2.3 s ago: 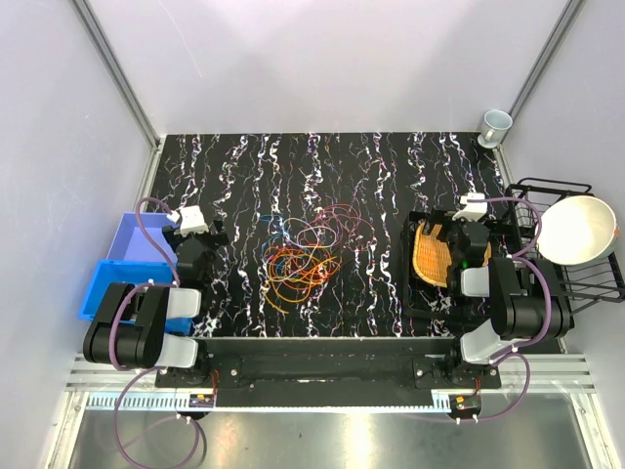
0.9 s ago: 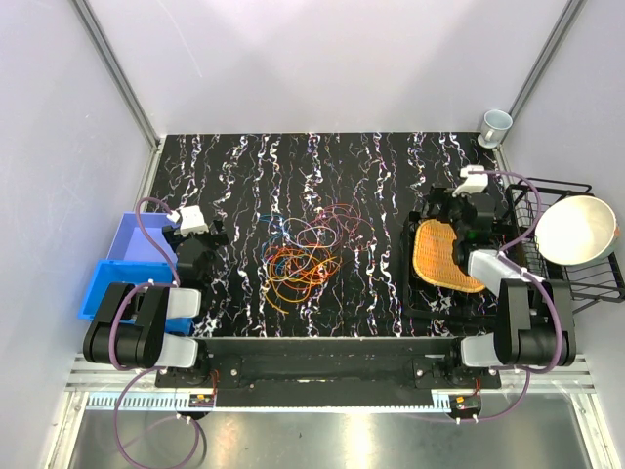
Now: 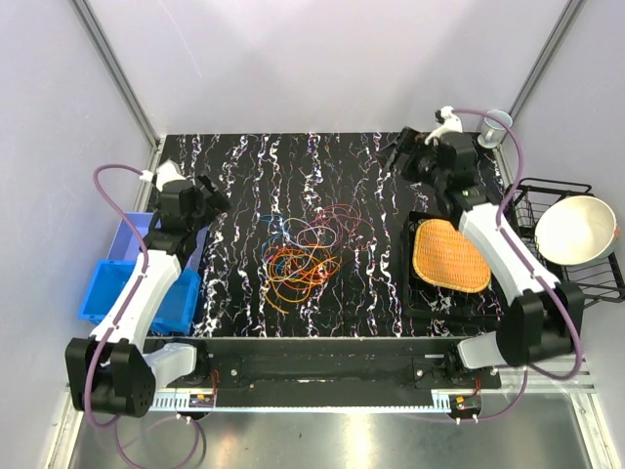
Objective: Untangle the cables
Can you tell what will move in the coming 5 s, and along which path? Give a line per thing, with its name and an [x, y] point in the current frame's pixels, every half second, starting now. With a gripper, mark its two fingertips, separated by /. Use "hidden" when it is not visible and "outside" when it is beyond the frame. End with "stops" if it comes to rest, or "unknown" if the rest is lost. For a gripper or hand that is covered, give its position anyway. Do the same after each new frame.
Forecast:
orange cable: [300, 266] [300, 266] [300, 266] [300, 266] [297, 255] [291, 237] [290, 235] [292, 243] [287, 240] [285, 239] [286, 218]
robot's left gripper: [197, 214]/[224, 195] [235, 233]/[262, 227] [245, 250]/[270, 248] [256, 255]/[272, 255] [264, 254]/[270, 254] [267, 189]/[267, 189] [258, 187]/[258, 187] [258, 200]/[258, 200] [246, 204]/[246, 204] [239, 201]/[239, 201] [238, 203]/[238, 203]
robot's right gripper: [377, 154]/[402, 162] [364, 141]/[388, 152] [362, 172]/[385, 182] [363, 172]/[386, 182] [362, 176]/[385, 185] [360, 176]/[383, 185] [352, 172]/[368, 173] [329, 197]/[341, 194] [304, 231]/[315, 231] [291, 239]/[299, 238] [287, 229]/[287, 229]

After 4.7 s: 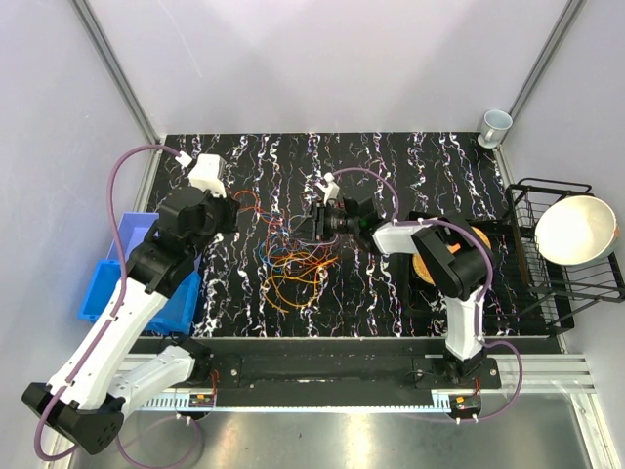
orange cable: [285, 239] [287, 201] [288, 162] [284, 164] [288, 172] [293, 181] [320, 175] [378, 162] [446, 158] [426, 166] [372, 174]
blue cable: [274, 242] [276, 231] [278, 219] [281, 217] [285, 216] [288, 215] [311, 210] [340, 206] [352, 207] [353, 237] [346, 256]
robot's left gripper: [239, 203]/[239, 203] [235, 202]/[238, 202] [226, 202]/[253, 205] [237, 200]/[270, 207] [269, 206]/[295, 209] [293, 208]/[293, 208] [274, 214]/[274, 214] [272, 222]/[272, 222] [263, 223]/[263, 223] [247, 223]/[275, 216] [274, 209]/[301, 213]
robot's right gripper: [290, 236]/[294, 236] [279, 194]/[279, 194] [282, 101]/[282, 101] [273, 92]/[273, 92] [283, 101]/[283, 101] [293, 106]/[293, 106] [335, 91]/[335, 91] [407, 72]/[407, 72] [525, 66]/[525, 66] [475, 65]/[475, 65] [390, 99]/[390, 99]

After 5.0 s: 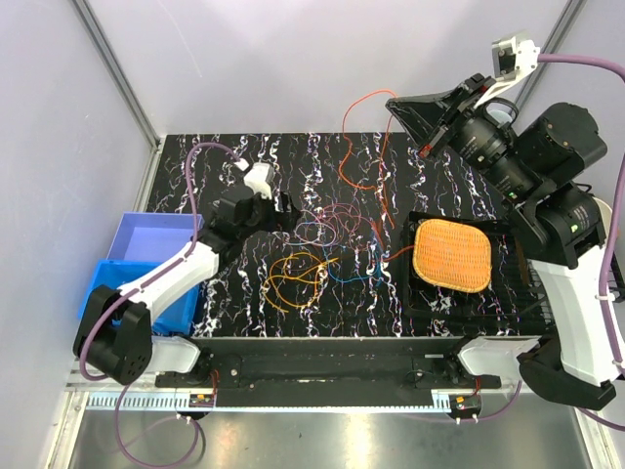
orange cable: [372, 174] [366, 175] [368, 176] [364, 176] [366, 183] [369, 192] [350, 254] stops
blue cable: [346, 256] [350, 262] [350, 265] [350, 266] [345, 262] [340, 257] [309, 246] [302, 248] [300, 246] stops
robot's left gripper: [274, 209]/[301, 213] [323, 222]/[341, 235] [323, 228]/[339, 242] [331, 231]/[345, 249] [357, 241]/[357, 241] [339, 231]/[339, 231] [290, 224]/[290, 224] stops
robot's right gripper: [390, 99]/[390, 99] [389, 101]/[389, 101] [390, 99]/[390, 99] [386, 102]/[386, 102] [383, 105]/[383, 105] [388, 121]/[394, 119] [333, 195]/[360, 194] [317, 213]/[333, 208] [311, 221]/[323, 217] [304, 224]/[313, 221] [301, 225]/[303, 224]

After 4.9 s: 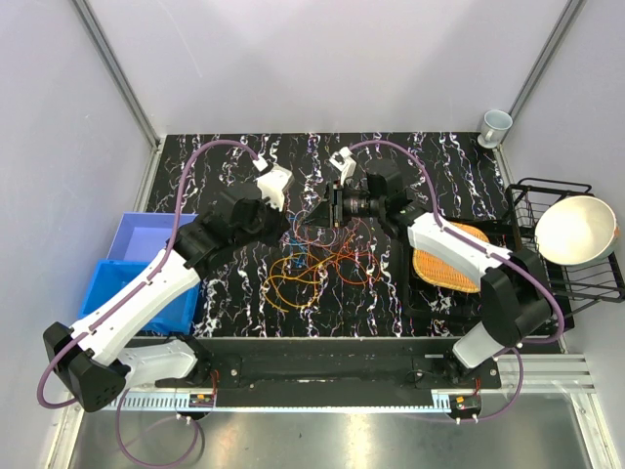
blue cable: [297, 245] [296, 244] [292, 214] [281, 192] [247, 170] [198, 156] hidden [145, 195] [148, 210] [157, 219] [166, 233]
white cable: [311, 230] [311, 230] [297, 230] stops
robot's left gripper: [290, 225]/[290, 225] [289, 225]/[289, 225] [281, 193]/[281, 193] [267, 173]/[267, 173] [222, 147]/[222, 147] [147, 109]/[147, 109] [119, 144]/[119, 144] [104, 157]/[104, 157] [112, 191]/[112, 191] [133, 199]/[133, 199] [126, 208]/[144, 190]
robot's right gripper: [302, 223]/[305, 222] [299, 225]/[304, 223] [305, 235]/[312, 234] [313, 243]/[313, 243] [341, 242]/[341, 242] [345, 241]/[345, 241] [346, 244]/[346, 244] [343, 245]/[343, 245] stops

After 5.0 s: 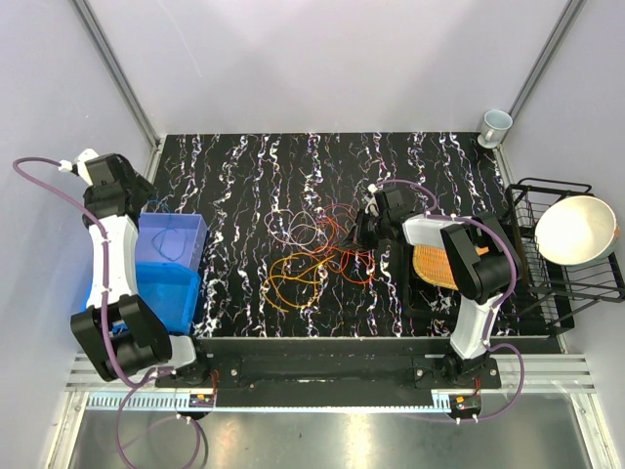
orange cable: [347, 252] [347, 252] [347, 252] [347, 252] [347, 252] [347, 252] [347, 252] [347, 252] [347, 250] [354, 232] [355, 236]
robot's left gripper: [127, 208]/[144, 190] [132, 197]/[149, 182] [151, 196]/[163, 186] [154, 204]/[166, 195] [162, 205]/[162, 205] [159, 210]/[159, 210] [151, 240]/[169, 221] [134, 224]/[157, 200] [216, 216]/[239, 209] [289, 249]/[314, 258] [307, 263]/[324, 272]
robot's right gripper: [341, 247]/[341, 247] [340, 247]/[340, 247] [340, 248]/[340, 248] [340, 248]/[340, 248] [340, 248]/[340, 248] [340, 248]/[340, 248] [339, 249]/[339, 249] [339, 249]/[339, 249] [342, 238]/[342, 238] [365, 194]/[365, 194] [366, 215]/[366, 215]

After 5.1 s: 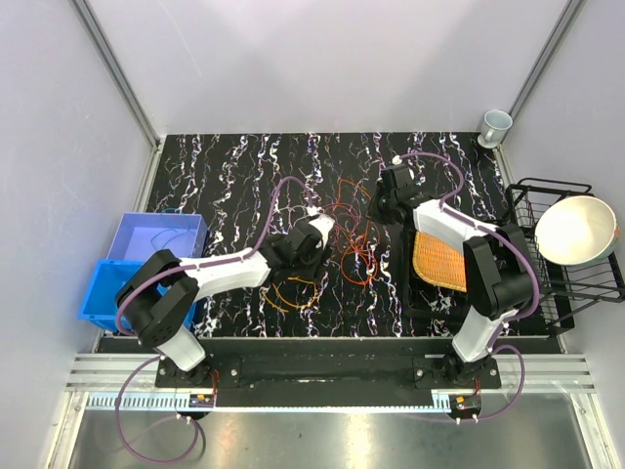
yellow cable: [295, 279] [295, 279] [291, 278] [283, 262] [249, 174] [243, 192] [210, 192] [180, 210] [156, 213] [157, 208] [157, 221]
robot's left gripper: [306, 263]/[324, 272] [304, 269]/[316, 275] [299, 269]/[299, 269] [288, 249]/[288, 249] [250, 135]/[250, 135] [240, 138]/[240, 138] [201, 155]/[201, 155] [157, 162]/[157, 162] [134, 174]/[134, 174] [130, 161]/[130, 161] [132, 194]/[132, 194]
robot's right gripper: [366, 216]/[366, 216] [364, 217]/[364, 217] [364, 220]/[364, 220] [363, 220]/[363, 220] [362, 220]/[362, 220] [360, 222]/[360, 222] [359, 224]/[359, 224] [358, 224]/[358, 224] stops

